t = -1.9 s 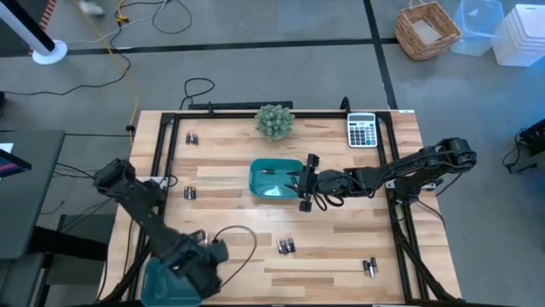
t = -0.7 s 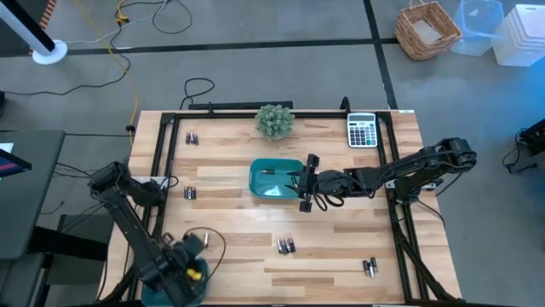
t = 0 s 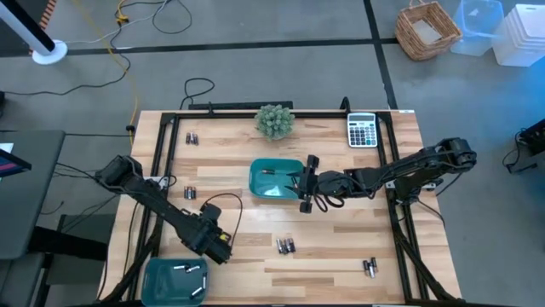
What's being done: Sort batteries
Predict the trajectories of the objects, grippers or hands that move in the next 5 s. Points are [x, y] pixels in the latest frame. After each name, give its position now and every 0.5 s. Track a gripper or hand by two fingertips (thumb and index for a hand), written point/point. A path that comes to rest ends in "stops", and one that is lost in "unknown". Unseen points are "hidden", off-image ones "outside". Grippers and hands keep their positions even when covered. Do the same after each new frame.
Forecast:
robot's left gripper: [199, 223]/[209, 229] [202, 231]/[212, 236] [201, 236]/[211, 242] [207, 237]/[208, 239] [208, 236]/[209, 237] [212, 238]/[213, 240] [198, 277]/[198, 279] [182, 273]/[188, 280] [196, 239]/[204, 248] [230, 187]/[238, 195] [246, 173]/[251, 180]
robot's right gripper: [285, 187]/[287, 175] [285, 188]/[287, 176] [285, 187]/[287, 176] [285, 187]/[287, 176] [285, 187]/[287, 176] [285, 187]/[287, 176] [285, 187]/[287, 175] [285, 187]/[287, 175] [286, 188]/[288, 177] [311, 183]/[315, 171] [313, 180]/[317, 170]

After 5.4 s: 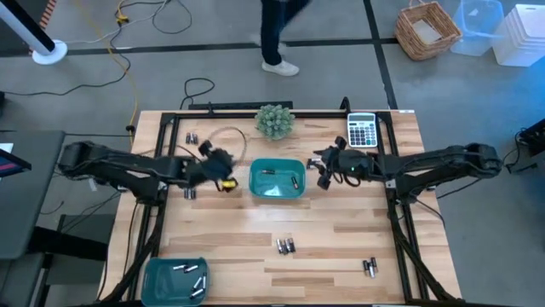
hand on the left: outside [367, 6]/[362, 9] [384, 40]/[378, 46] [473, 112]/[465, 118] outside outside outside outside outside outside outside
robot's left gripper: [234, 155]/[237, 159] [238, 138]/[240, 141] [239, 114]/[241, 119] [250, 117]/[251, 124] [254, 119]/[255, 126] stops
robot's right gripper: [309, 161]/[313, 152] [310, 146]/[315, 138] [309, 139]/[315, 131] [310, 132]/[317, 124] [311, 132]/[317, 124] [311, 149]/[316, 141] [319, 158]/[322, 150] [321, 159]/[325, 151] [320, 160]/[323, 152] [317, 162]/[320, 154] [316, 161]/[318, 156]

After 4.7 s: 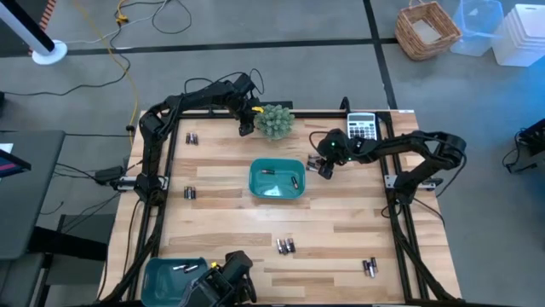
silver and black battery: [314, 158] [312, 156] [312, 155] [310, 152] [306, 151] [287, 162] [256, 191] [215, 236] [188, 267] [187, 276] [192, 277]
robot's left gripper: [253, 120]/[254, 127] [253, 120]/[254, 127] [253, 120]/[254, 127] [253, 119]/[255, 126] [249, 109]/[251, 116] [244, 104]/[246, 113] [229, 108]/[231, 118] [214, 119]/[215, 130] [212, 130]/[213, 141] [212, 134]/[213, 145] [211, 137]/[213, 148]
robot's right gripper: [315, 162]/[319, 154] [315, 159]/[316, 157] [315, 157]/[315, 156] [314, 155]/[314, 154] [311, 153]/[312, 153] [292, 164]/[292, 163] [259, 193]/[259, 192] [219, 238]/[219, 237] [191, 270]/[191, 269] [193, 278]/[193, 277] [198, 277]/[198, 277]

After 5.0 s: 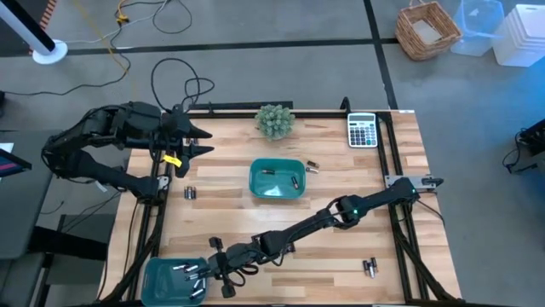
robot's left gripper: [211, 137]/[213, 148] [211, 136]/[213, 148] [211, 137]/[212, 148] [211, 136]/[213, 147] [213, 135]/[214, 147] [213, 135]/[214, 146] [213, 135]/[215, 146] [228, 141]/[230, 152] [265, 171]/[265, 182] [268, 158]/[268, 167] [253, 121]/[254, 128]
robot's right gripper: [198, 277]/[198, 277] [199, 277]/[198, 272] [197, 280]/[194, 267] [195, 265]/[192, 253] [196, 253]/[196, 253] [196, 248]/[196, 248] [202, 236]/[202, 236] [274, 212]/[274, 212] [318, 200]/[318, 200] [326, 200]/[326, 200] [325, 192]/[325, 192]

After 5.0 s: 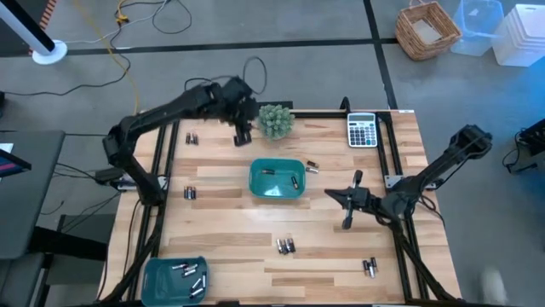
hand on the left: outside outside outside [500, 3]/[490, 4] [510, 8]/[503, 11] [528, 15]/[525, 22] [541, 20]/[543, 31] [537, 16]/[539, 25] [531, 10]/[534, 16] [530, 14]/[525, 18] [525, 20]/[518, 23]
hand on the right: outside outside outside outside outside outside outside [534, 34]/[542, 36] [528, 26]/[538, 30] [519, 27]/[532, 30] [514, 30]/[526, 32]
robot's left gripper: [253, 121]/[254, 128] [252, 118]/[252, 124] [254, 119]/[254, 126] [254, 120]/[254, 130] [253, 120]/[253, 129] [253, 121]/[254, 131] [256, 120]/[256, 130] [257, 125]/[257, 134] [258, 128]/[258, 133] [258, 129]/[258, 130] [252, 133]/[252, 134]
robot's right gripper: [325, 192]/[325, 192] [329, 179]/[329, 179] [329, 169]/[329, 169] [326, 161]/[326, 161] stops

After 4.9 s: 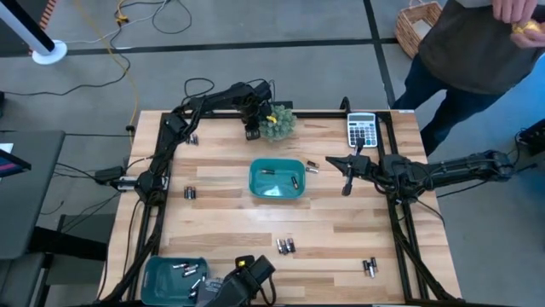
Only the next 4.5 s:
hand on the left: [525, 20]/[518, 23] outside outside outside outside [533, 6]/[528, 11] [532, 14]/[525, 20] [533, 14]/[525, 20] outside outside
hand on the right: [514, 32]/[527, 32] [512, 21]/[522, 35] [513, 7]/[521, 25] outside outside [528, 23]/[539, 25] [527, 27]/[538, 29] [529, 26]/[539, 31] [532, 24]/[541, 30] [524, 17]/[535, 23]
robot's left gripper: [254, 131]/[254, 133] [247, 135]/[247, 136] [246, 128]/[246, 130] [241, 129]/[241, 131] [248, 145]/[248, 147] [268, 169]/[268, 172] [267, 173]/[267, 179] [277, 157]/[278, 165] [249, 153]/[250, 157] [239, 157]/[240, 161]

